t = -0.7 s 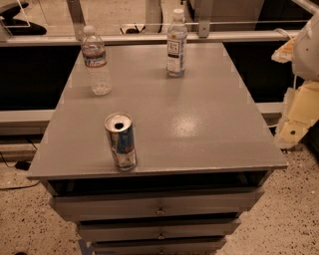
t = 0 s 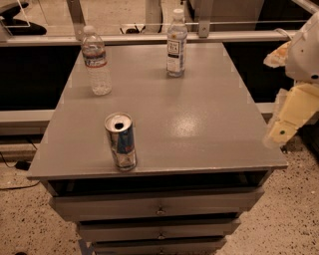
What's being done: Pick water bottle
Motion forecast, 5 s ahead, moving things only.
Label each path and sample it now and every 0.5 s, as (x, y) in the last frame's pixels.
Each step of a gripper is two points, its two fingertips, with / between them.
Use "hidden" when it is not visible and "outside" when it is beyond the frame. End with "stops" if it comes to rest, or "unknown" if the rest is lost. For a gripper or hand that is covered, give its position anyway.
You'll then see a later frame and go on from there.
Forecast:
robot gripper: (268, 143)/(266, 62) (231, 135)/(236, 64) (193, 127)/(206, 65) (162, 115)/(180, 62) (138, 95)/(159, 48) (116, 81)/(139, 38) (102, 77)/(124, 40) (88, 73)/(108, 41) (83, 68)/(100, 45) (84, 64)/(98, 48) (88, 58)/(102, 47)

